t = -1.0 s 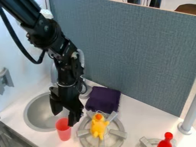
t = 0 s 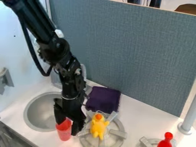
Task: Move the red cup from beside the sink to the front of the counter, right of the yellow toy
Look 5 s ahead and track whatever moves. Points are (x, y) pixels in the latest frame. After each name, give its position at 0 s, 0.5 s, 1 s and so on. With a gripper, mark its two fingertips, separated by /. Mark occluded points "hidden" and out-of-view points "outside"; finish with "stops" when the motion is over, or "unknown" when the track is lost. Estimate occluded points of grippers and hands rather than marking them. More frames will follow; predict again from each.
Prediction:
red plastic cup: (64, 129) (64, 129) (64, 129) (62, 131) (66, 132) (85, 133) (105, 142) (119, 146) (124, 146) hidden (123, 146)
black robot gripper: (59, 124)/(74, 135) (61, 127)/(75, 139) (62, 130)/(75, 141) (64, 136)/(68, 139) (68, 136)/(71, 139) (86, 138)/(89, 141) (108, 144)/(111, 145) (123, 146)/(126, 146) (127, 146)/(131, 146) (119, 146)/(133, 146) (108, 139)/(129, 146)

